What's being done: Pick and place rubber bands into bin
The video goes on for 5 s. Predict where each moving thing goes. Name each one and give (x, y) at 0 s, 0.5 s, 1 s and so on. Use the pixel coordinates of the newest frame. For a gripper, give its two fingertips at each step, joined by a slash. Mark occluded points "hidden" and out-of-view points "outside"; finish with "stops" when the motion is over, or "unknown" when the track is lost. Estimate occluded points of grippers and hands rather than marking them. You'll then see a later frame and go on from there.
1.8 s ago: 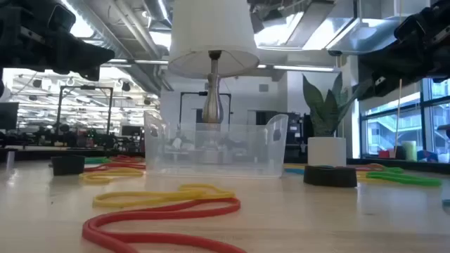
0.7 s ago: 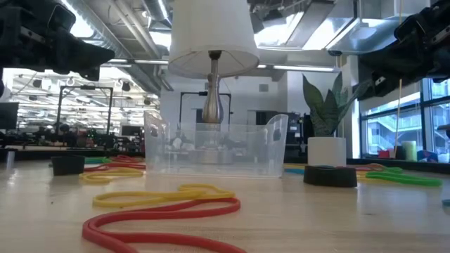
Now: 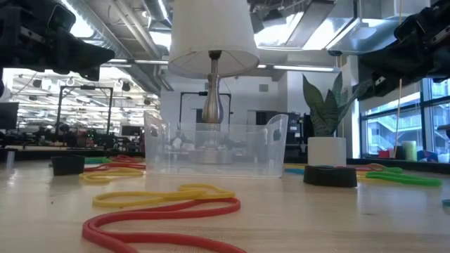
blue rubber band: (301, 171) (301, 171) (301, 171) (301, 171) (301, 171) (310, 167) (310, 121) (248, 63) (208, 101) (201, 147) (196, 163)
robot's right gripper: (361, 58)/(360, 59) (357, 40)/(356, 40) (318, 44)/(318, 44) (306, 112)/(307, 112) (310, 162)/(312, 162) (321, 182)/(322, 181) (320, 118)/(320, 118) (253, 38)/(253, 38) (209, 100)/(209, 100) (204, 126)/(213, 128) (206, 128)/(223, 131)

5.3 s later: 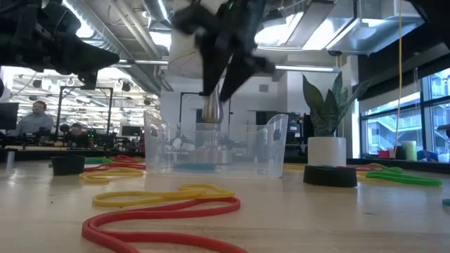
green rubber band: (96, 160) (96, 160) (96, 160) (96, 160) (94, 160) (92, 159) (98, 118) (161, 76) (217, 78) (225, 112) (232, 147)
robot's left gripper: (118, 58)/(118, 58) (122, 67)/(119, 64) (126, 93)/(128, 91) (90, 133)/(99, 134) (86, 158)/(95, 160) (88, 154)/(88, 154) (79, 118)/(79, 118) (157, 68)/(157, 68) (228, 76)/(229, 76) (225, 134)/(226, 134) (220, 131)/(229, 131)
robot's right gripper: (207, 93)/(221, 99) (295, 46)/(298, 49) (338, 74)/(338, 75) (336, 89)/(336, 90) (323, 82)/(323, 83) (319, 75)/(319, 76) (339, 104)/(339, 104) (354, 118)/(354, 119) (361, 120)/(361, 121) stops

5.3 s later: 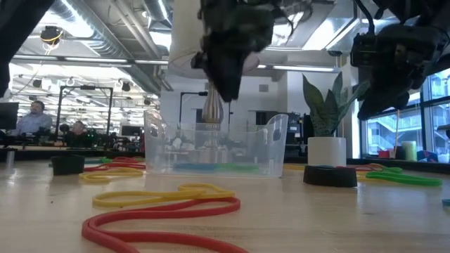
wide black rubber band: (330, 176) (330, 176) (330, 176) (331, 176) (327, 152) (275, 71) (214, 125) (216, 157) stops
robot's left gripper: (228, 101)/(232, 99) (211, 55)/(211, 55) (142, 55)/(142, 55) (117, 58)/(117, 58) (115, 58)/(115, 58) (117, 63)/(117, 63) (118, 68)/(118, 68) (116, 63)/(116, 63) (122, 53)/(122, 53) outside outside
robot's right gripper: (358, 117)/(358, 118) (351, 85)/(351, 85) (338, 93)/(338, 95) (337, 168)/(340, 167) (361, 160)/(361, 160) (269, 69)/(269, 69) (217, 133)/(220, 133) (224, 94)/(232, 98) (317, 63)/(317, 63) (360, 92)/(360, 93) (359, 86)/(359, 86)

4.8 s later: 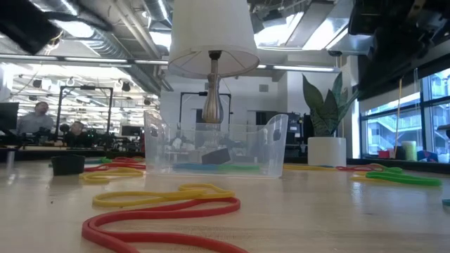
red rubber band: hidden hidden hidden hidden hidden hidden hidden (213, 100) (210, 126) (205, 160) (205, 160)
robot's left gripper: outside outside outside outside outside outside (10, 29)/(10, 29) (197, 53)/(197, 53) (201, 130)/(204, 129) (204, 89)/(212, 83) (174, 52)/(174, 52)
robot's right gripper: (361, 88)/(360, 89) (358, 82)/(358, 83) (355, 73)/(354, 75) (354, 73)/(354, 74) (353, 72)/(353, 73) (352, 70)/(352, 72) (351, 70)/(350, 72) (351, 71)/(350, 72) (351, 71)/(351, 72) (349, 71)/(349, 73) (320, 65)/(320, 67)

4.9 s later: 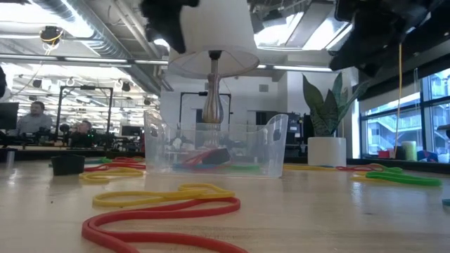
yellow rubber band: (308, 167) (308, 167) (308, 167) (310, 149) (312, 131) (314, 112) (276, 124) (238, 135) (236, 160) stops
robot's left gripper: (182, 52)/(182, 52) (135, 59)/(135, 59) (119, 53)/(119, 53) (119, 54)/(119, 53) (120, 53)/(120, 53) (123, 54)/(123, 54) (123, 54)/(123, 54) (123, 54)/(123, 54) (124, 54)/(124, 54) (128, 60)/(128, 56) (124, 96)/(128, 94)
robot's right gripper: (330, 67)/(329, 68) (287, 80)/(289, 84) (309, 148)/(315, 148) (318, 168)/(318, 167) (322, 168)/(322, 168) (309, 86)/(309, 86) (239, 75)/(239, 75) (240, 118)/(241, 119) (245, 93)/(251, 98) (287, 77)/(289, 81) (336, 93)/(336, 94)

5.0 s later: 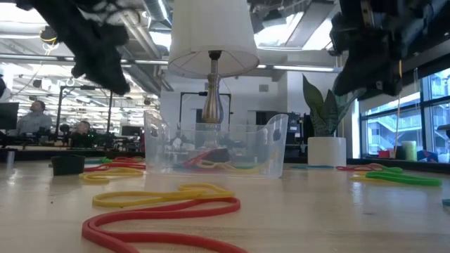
thin black rubber band: (107, 155) (107, 155) (107, 155) (107, 155) (107, 155) (107, 155) (104, 155) (103, 155) (103, 155) (94, 153) (90, 113)
robot's left gripper: (124, 96)/(128, 94) (114, 134)/(121, 134) (117, 155)/(124, 155) (135, 148)/(141, 148) (118, 145)/(124, 147) (115, 157)/(118, 158) (105, 157)/(105, 157) (110, 136)/(110, 136) (102, 152)/(105, 154) (92, 157)/(92, 157) (88, 113)/(88, 113)
robot's right gripper: (336, 93)/(336, 94) (331, 98)/(332, 99) (329, 96)/(329, 98) (326, 96)/(327, 98) (320, 94)/(320, 95) (313, 89)/(314, 90) (312, 87)/(313, 88) (311, 88)/(312, 89) (311, 87)/(312, 88) (311, 88)/(312, 89) (348, 92)/(348, 93)

